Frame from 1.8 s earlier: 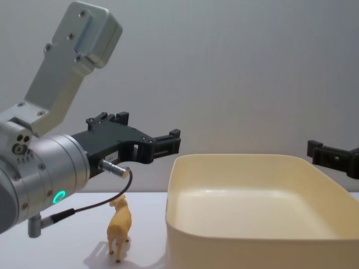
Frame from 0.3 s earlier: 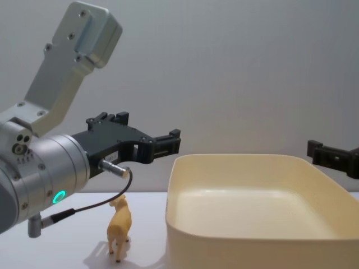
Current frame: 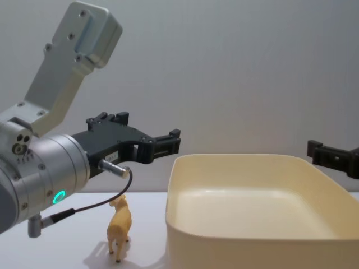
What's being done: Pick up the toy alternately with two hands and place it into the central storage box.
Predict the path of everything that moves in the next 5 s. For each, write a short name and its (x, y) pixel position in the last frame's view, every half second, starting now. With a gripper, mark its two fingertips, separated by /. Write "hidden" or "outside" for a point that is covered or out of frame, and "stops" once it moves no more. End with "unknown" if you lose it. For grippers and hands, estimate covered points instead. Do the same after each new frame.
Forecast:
orange striped toy tiger: hidden hidden hidden hidden hidden hidden hidden hidden hidden (357, 114) (286, 212)
right gripper: (311, 149)/(358, 137) (314, 150)/(358, 138) (352, 155)/(358, 144) outside outside outside outside outside outside (357, 123)/(358, 120) (288, 111)/(317, 107)

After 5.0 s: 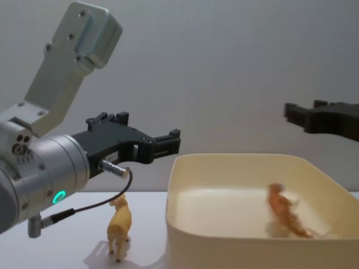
orange striped toy tiger: (286, 212) (276, 232) stops
right gripper: (288, 111)/(317, 107) (268, 112)/(316, 106) (331, 101)/(358, 98) outside outside outside outside outside outside outside (325, 128)/(337, 126)

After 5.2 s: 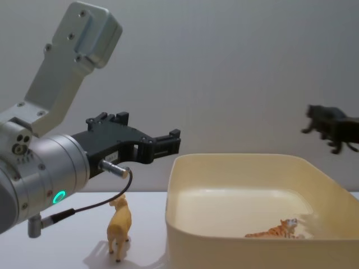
orange striped toy tiger: (276, 232) (251, 227) (233, 228) stops
black toy panther: (329, 126) (303, 211) (301, 216) stops
yellow toy sheep: (119, 226) (119, 226) (119, 226) (119, 226) (119, 226) (119, 226) (119, 225) (119, 224) (115, 203) (127, 163) (150, 158)
left gripper: (123, 119)/(176, 140) (123, 119)/(176, 140) (119, 122)/(172, 143) (98, 146)/(152, 162) (105, 175)/(157, 190) (110, 199)/(156, 211) (113, 213)/(146, 221) (116, 227)/(135, 231) (113, 212)/(128, 215) (126, 173)/(140, 176) (149, 154)/(166, 157)
right gripper: (325, 128)/(337, 126) (264, 113)/(300, 113) (248, 110)/(282, 110) (244, 109)/(277, 110) stops

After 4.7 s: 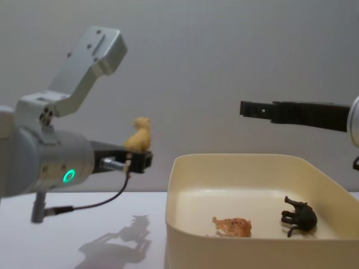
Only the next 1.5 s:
yellow toy sheep: (137, 146) (159, 167) (181, 187) (203, 207)
left gripper: (136, 156)/(149, 159) (157, 152)/(177, 156) (179, 148)/(204, 153) (201, 144)/(231, 150)

